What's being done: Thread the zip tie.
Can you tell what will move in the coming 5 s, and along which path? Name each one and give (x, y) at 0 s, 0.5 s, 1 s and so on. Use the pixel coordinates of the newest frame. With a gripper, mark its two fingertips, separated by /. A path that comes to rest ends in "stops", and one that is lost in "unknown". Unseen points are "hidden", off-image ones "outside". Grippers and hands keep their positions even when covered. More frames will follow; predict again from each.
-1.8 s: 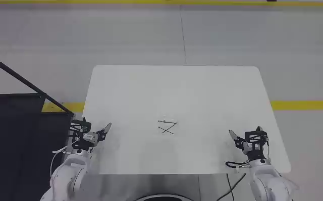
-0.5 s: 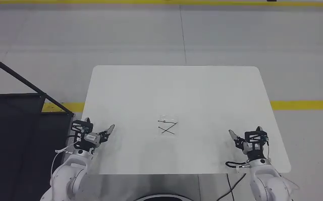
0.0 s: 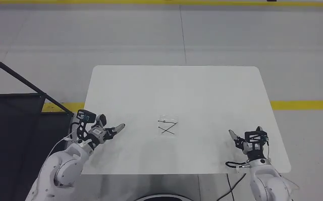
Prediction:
robot's left gripper: (102, 116)/(125, 126) (122, 118)/(141, 127) (126, 119)/(144, 128) (134, 117)/(149, 118) (141, 122)/(155, 119) (150, 121)/(159, 120) (153, 121)/(160, 119) (156, 120)/(162, 119) (158, 120)/(162, 119) (160, 119)/(160, 119) (158, 117)/(158, 117)

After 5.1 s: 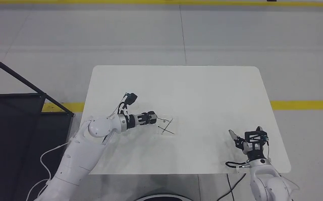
black zip tie: (161, 119) (155, 117) (150, 117) (148, 117) (150, 121) (154, 126) (157, 128) (161, 130) (164, 131) stops
robot's left gripper: (157, 116)/(157, 116) (149, 114)/(149, 114) (143, 115)/(143, 115) (141, 115)/(141, 115) (141, 118)/(141, 118) (144, 122)/(144, 122) (152, 124)/(152, 124) (155, 126)/(155, 126) stops
robot's right gripper: (227, 131)/(259, 128) (227, 132)/(260, 126) (217, 131)/(246, 122) (210, 133)/(237, 122) (182, 154)/(190, 132) (188, 140)/(183, 131) (178, 142)/(172, 134) (173, 134)/(169, 132) (170, 134)/(168, 133) stops

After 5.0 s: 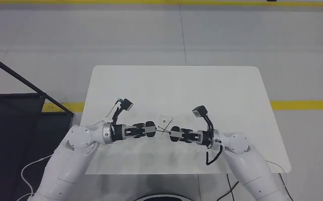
black zip tie: (165, 132) (170, 125) (170, 124) (170, 118) (170, 117) (169, 118) (169, 118) (169, 118) (167, 115) (145, 112) (134, 112)
robot's left gripper: (157, 128)/(157, 128) (152, 119)/(150, 118) (152, 119)/(148, 118) (160, 117)/(159, 127) (166, 114)/(169, 121) (167, 113)/(170, 117) (169, 115)/(170, 116) (169, 115)/(169, 115) (167, 112)/(167, 112) (146, 109)/(146, 109) (135, 109)/(135, 109)
robot's right gripper: (169, 133)/(169, 133) (174, 127)/(174, 127) (175, 126)/(175, 126) (173, 120)/(173, 120) (173, 120)/(173, 120) (173, 121)/(173, 121) (173, 120)/(173, 120) (173, 120)/(173, 120) (174, 120)/(172, 120) (174, 125)/(179, 119) (169, 127)/(179, 119)

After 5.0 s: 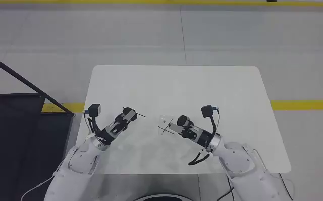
black zip tie: (134, 112) (121, 111) (117, 111) (117, 111) (117, 111) (117, 111) (117, 111) (117, 111) (123, 114) (134, 119) (142, 125)
black zip tie: (166, 130) hidden hidden hidden hidden hidden hidden hidden hidden (169, 124) (168, 128)
robot's left gripper: (135, 109)/(135, 109) (120, 106)/(120, 107) (117, 108)/(117, 108) (117, 108)/(117, 108) (117, 108)/(117, 108) (117, 108)/(117, 108) (117, 108)/(117, 108) (117, 108)/(117, 108) (122, 110)/(122, 110) (138, 118)/(138, 118) (144, 122)/(144, 122)
robot's right gripper: (169, 127)/(179, 119) (150, 137)/(175, 121) (145, 140)/(171, 122) (146, 138)/(172, 121) (152, 128)/(166, 120) (154, 127)/(164, 121) (157, 126)/(159, 125) (157, 122)/(158, 122) (162, 117)/(163, 116) (167, 128)/(167, 128) (166, 128)/(167, 127)

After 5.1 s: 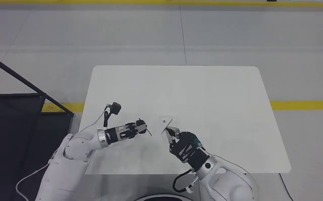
black zip tie: (145, 127) (158, 144) (158, 144) (159, 146) stops
black zip tie: (167, 129) (164, 146) (166, 143) (161, 145) (161, 145) (161, 145) (161, 145) (163, 148) (164, 151) (163, 149) (164, 147)
robot's left gripper: (147, 125)/(147, 125) (161, 143)/(161, 143) (161, 143)/(161, 143) (162, 146)/(162, 146) stops
robot's right gripper: (164, 130)/(164, 129) (161, 147)/(161, 147) (163, 144)/(164, 144) (158, 146)/(158, 146) (159, 146)/(159, 146) (158, 145)/(158, 145) (158, 146)/(158, 145) (160, 150)/(160, 149) (162, 153)/(162, 152) (159, 149)/(159, 149) (161, 148)/(161, 148)

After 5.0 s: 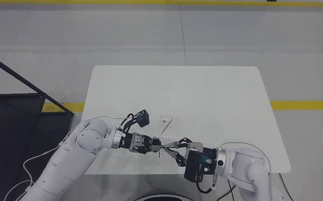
black zip tie: (164, 147) (164, 147) (164, 146) (163, 146) (163, 143) (164, 139) (166, 135) (167, 131) (165, 134) (164, 144) (163, 153)
robot's right gripper: (161, 148)/(161, 148) (161, 148)/(161, 148) (161, 148)/(161, 147) (160, 148)/(161, 147) (161, 145)/(161, 144) (161, 140)/(162, 140) (164, 136)/(164, 135) (167, 130)/(167, 130) (164, 135)/(164, 134) (162, 145)/(162, 145) (160, 155)/(160, 155)

